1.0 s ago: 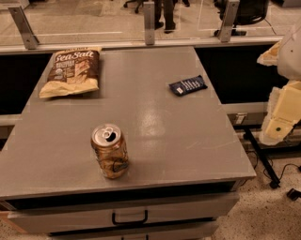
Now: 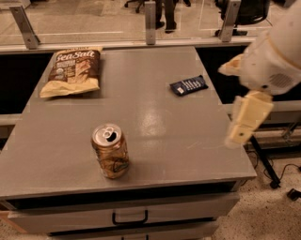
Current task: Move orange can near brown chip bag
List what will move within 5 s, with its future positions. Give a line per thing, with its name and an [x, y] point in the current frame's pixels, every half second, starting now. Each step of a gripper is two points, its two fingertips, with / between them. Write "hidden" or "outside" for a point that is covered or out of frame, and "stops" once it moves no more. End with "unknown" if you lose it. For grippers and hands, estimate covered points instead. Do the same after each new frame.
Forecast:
orange can: [110, 151] [110, 151] [110, 151] [110, 151] [110, 152] [115, 137] [131, 103] [141, 78] [140, 76] [138, 63] [131, 60]
robot gripper: [231, 144]/[220, 70] [176, 154]/[164, 85] [144, 165]/[131, 99] [123, 177]/[110, 114] [99, 175]/[93, 134] [101, 151]/[100, 121] [116, 112]/[116, 87] [126, 85]/[127, 63] [125, 83]/[125, 61] [125, 67]/[126, 48] [119, 63]/[120, 46]

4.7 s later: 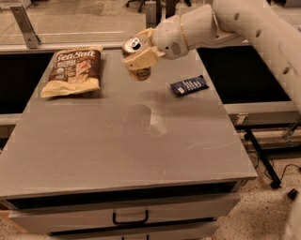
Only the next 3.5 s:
orange can: [137, 58] [128, 62] [119, 65] [114, 67] [109, 69] [106, 70] stops
robot gripper: [125, 61]/[126, 44] [116, 64]/[117, 47] [107, 66]/[109, 51] [102, 69]/[104, 53] [96, 73]/[100, 55] [90, 79]/[97, 52] [102, 75]/[118, 41] [143, 59]/[162, 12]

